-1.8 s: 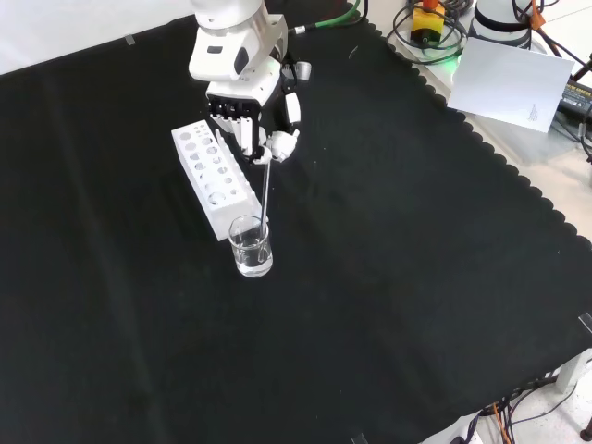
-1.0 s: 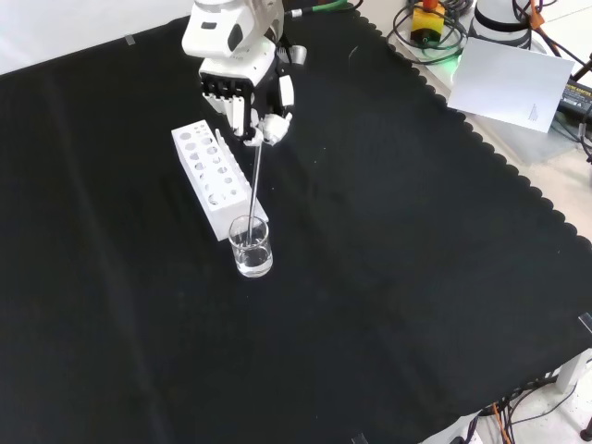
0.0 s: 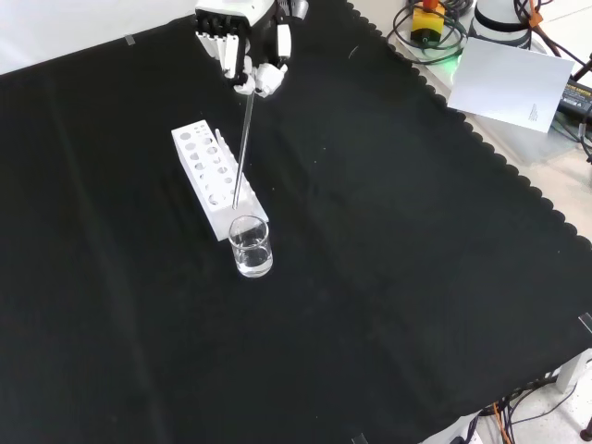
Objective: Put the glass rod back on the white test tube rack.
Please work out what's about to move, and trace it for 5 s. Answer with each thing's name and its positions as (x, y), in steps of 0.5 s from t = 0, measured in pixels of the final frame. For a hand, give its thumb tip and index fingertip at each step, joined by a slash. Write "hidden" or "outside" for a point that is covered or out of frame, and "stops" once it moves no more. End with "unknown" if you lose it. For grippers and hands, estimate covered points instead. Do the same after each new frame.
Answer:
glass rod: (244, 140) (235, 125) (222, 103) (213, 90) (205, 73) (198, 57) (192, 42) (196, 36) (205, 45) (211, 57) (214, 64)
five-fingered robot hand: (260, 85)/(246, 88) (253, 68)/(238, 70) (240, 47)/(224, 46) (229, 34)/(214, 32) (222, 19)/(206, 18) (214, 3)/(199, 3) (209, 0)/(193, 0) (212, 0)/(196, 0) (219, 0)/(204, 0) (225, 7)/(209, 4) (227, 14)/(212, 11)

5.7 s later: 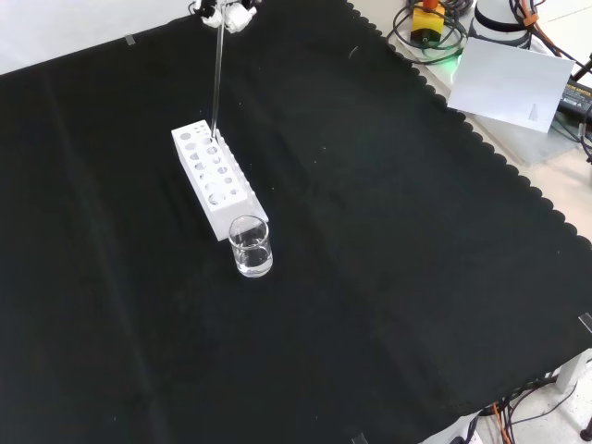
glass rod: (218, 71) (217, 75) (218, 79) (222, 85) (226, 91) (228, 95) (227, 95) (222, 90) (224, 92) (223, 94) (224, 101)
five-fingered robot hand: (230, 22)/(216, 20) (229, 25)/(214, 22) (231, 30)/(216, 28) (234, 36)/(219, 35) (238, 42)/(223, 42) (239, 47)/(224, 47) (238, 47)/(223, 47) (234, 42)/(219, 42) (235, 43)/(220, 43) (233, 44)/(218, 44) (234, 51)/(220, 52)

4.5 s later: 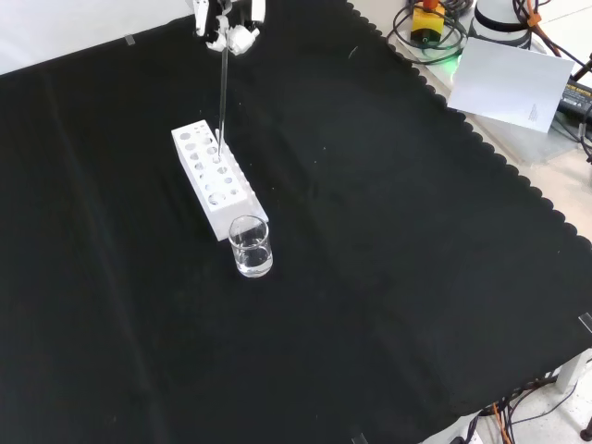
glass rod: (223, 94) (224, 101) (225, 113) (224, 125) (223, 132) (221, 139) (219, 142) (217, 139) (217, 142) (214, 140) (215, 137)
five-fingered robot hand: (233, 44)/(218, 44) (234, 51)/(220, 52) (237, 68)/(223, 70) (237, 83)/(223, 86) (237, 93)/(224, 96) (236, 101)/(223, 105) (231, 104)/(218, 109) (225, 99)/(212, 105) (224, 104)/(211, 110) (221, 101)/(205, 109) (220, 94)/(194, 109)

